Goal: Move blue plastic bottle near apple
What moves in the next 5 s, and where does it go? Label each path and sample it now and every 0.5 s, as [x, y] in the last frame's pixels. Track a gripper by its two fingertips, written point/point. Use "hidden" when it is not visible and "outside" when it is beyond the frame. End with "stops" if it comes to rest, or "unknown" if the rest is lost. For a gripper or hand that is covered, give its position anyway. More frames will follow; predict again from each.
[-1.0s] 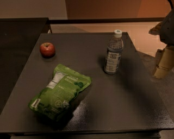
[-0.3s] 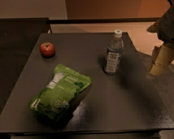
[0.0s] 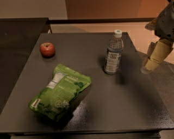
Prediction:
clear plastic bottle with white cap: [114, 53] [114, 53] [114, 53] [114, 53] [114, 53] [113, 53] [112, 51] [105, 44] [94, 36] [83, 30] [71, 29]
robot gripper: [144, 72]/[145, 27] [136, 67]/[139, 27] [128, 66]/[132, 30] [123, 66]/[126, 31] [118, 66]/[120, 33] [113, 61]/[116, 36] [109, 54]/[112, 42] [101, 47]/[105, 35] [91, 39]/[94, 27] [79, 33]/[82, 21] [68, 31]/[71, 20]

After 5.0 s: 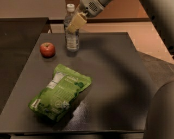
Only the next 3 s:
clear plastic bottle with white cap: [71, 29] [67, 33] [63, 37] [61, 38] [59, 40] stops
robot gripper: [68, 31]/[71, 20] [63, 34]/[66, 23] [58, 38]/[62, 27] [56, 39]/[60, 28] [54, 41]/[58, 30] [54, 44]/[58, 27] [54, 47]/[57, 24]

